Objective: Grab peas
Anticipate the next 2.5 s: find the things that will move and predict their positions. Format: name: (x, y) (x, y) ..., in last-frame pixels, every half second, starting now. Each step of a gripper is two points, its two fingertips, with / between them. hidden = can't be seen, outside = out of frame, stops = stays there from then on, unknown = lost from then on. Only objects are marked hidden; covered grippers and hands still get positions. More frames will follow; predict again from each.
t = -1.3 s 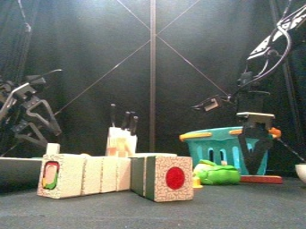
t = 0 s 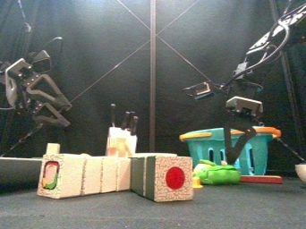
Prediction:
left gripper: (70, 108)/(68, 125) (70, 107)/(68, 124) (69, 106)/(68, 124) (69, 106)/(69, 123) (69, 104)/(71, 120) (74, 96)/(77, 112)
right gripper: (231, 164)/(229, 163) (227, 162)/(224, 160) (222, 159)/(219, 157) (217, 157)/(213, 156) (214, 159)/(210, 158) (219, 163)/(212, 162)

